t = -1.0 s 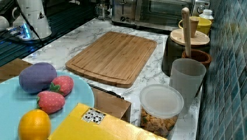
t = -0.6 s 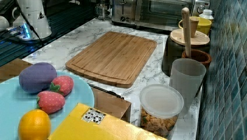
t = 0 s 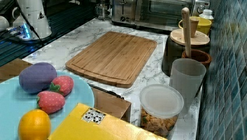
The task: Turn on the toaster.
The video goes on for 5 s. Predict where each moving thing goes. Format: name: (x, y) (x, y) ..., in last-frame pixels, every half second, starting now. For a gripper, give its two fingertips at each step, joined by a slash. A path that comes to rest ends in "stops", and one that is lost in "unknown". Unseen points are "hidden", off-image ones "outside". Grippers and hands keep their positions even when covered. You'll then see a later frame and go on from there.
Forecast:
silver toaster lever: (123, 3) (123, 3) (123, 3) (123, 3) (123, 3) (123, 3) (123, 3) (123, 4) (123, 9) (122, 13) (122, 14)
black robot gripper: outside outside outside outside outside outside outside (120, 3)/(124, 3) (121, 7)/(124, 7) (121, 11)/(124, 12) (121, 12)/(124, 13)

